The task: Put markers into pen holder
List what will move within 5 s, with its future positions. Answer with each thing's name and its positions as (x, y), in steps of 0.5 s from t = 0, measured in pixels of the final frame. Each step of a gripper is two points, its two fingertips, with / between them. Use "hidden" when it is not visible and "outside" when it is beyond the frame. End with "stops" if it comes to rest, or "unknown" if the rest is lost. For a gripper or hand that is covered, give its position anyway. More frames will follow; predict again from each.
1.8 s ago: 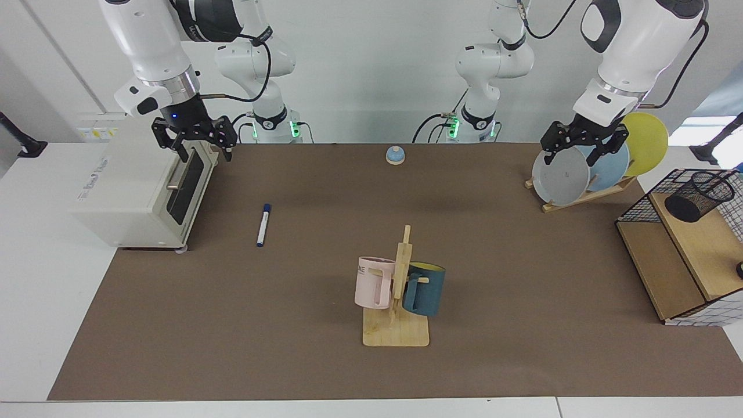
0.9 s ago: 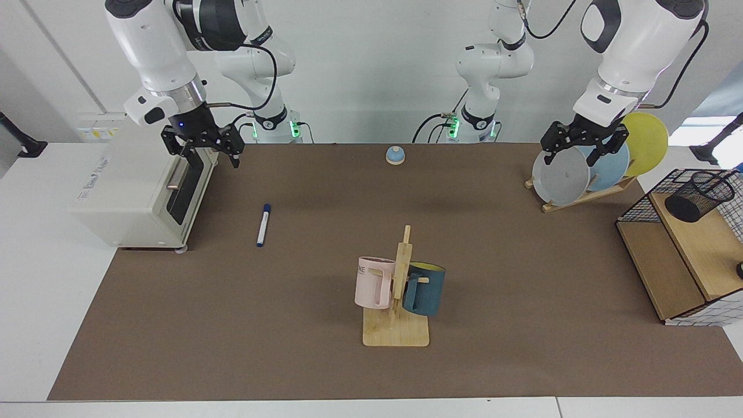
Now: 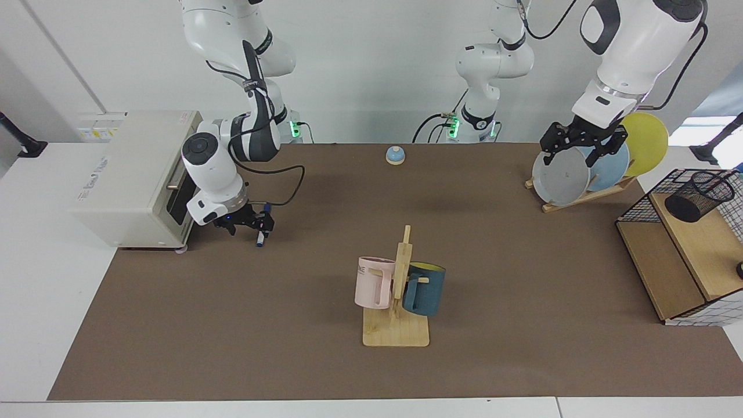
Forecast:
white marker with blue cap: (264, 225) (264, 225) (264, 225) (269, 224) (323, 189) (367, 172) (408, 164) (429, 164) stops
left gripper: (233, 235)/(266, 236) (245, 237)/(266, 237) (255, 239)/(266, 238) (261, 238)/(270, 237) (313, 204)/(320, 201) (350, 190)/(357, 185) (382, 185)/(390, 178) (400, 184)/(408, 178) (402, 183)/(410, 178) (403, 186)/(413, 180) (399, 190)/(408, 185)
right gripper: (547, 164)/(589, 166) (542, 163)/(584, 170) (537, 163)/(580, 173) (533, 163)/(577, 173) (524, 158)/(563, 179) (508, 155)/(535, 182) (479, 148)/(496, 178) (450, 143)/(467, 166) (441, 146)/(454, 164) (440, 150)/(449, 161) (442, 154)/(449, 159)

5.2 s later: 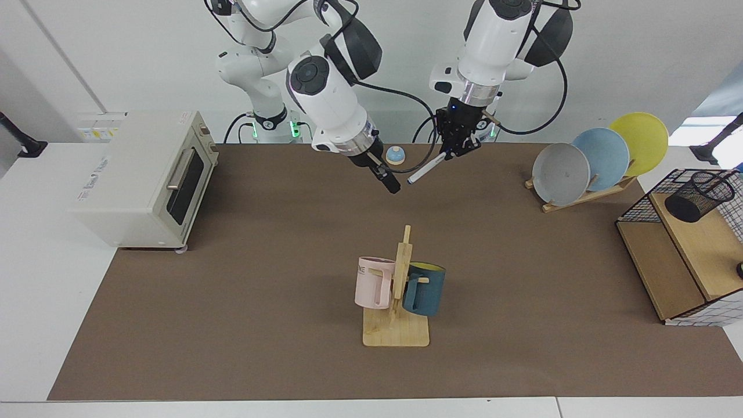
white marker with blue cap: (433, 164) (528, 177) (584, 172) (660, 168) (729, 173) (735, 173) (732, 179) (712, 196) (701, 192) stops
left gripper: (392, 193)/(399, 188) (240, 171)/(279, 180) (194, 165)/(240, 167) (188, 158)/(236, 157) (189, 152)/(235, 150) stops
right gripper: (442, 154)/(449, 159) (536, 163)/(544, 166) (591, 158)/(598, 160) (671, 152)/(678, 155) (740, 157)/(742, 160) outside outside (729, 180)/(740, 186) (691, 186)/(720, 199) (631, 197)/(673, 212) (589, 193)/(633, 205)

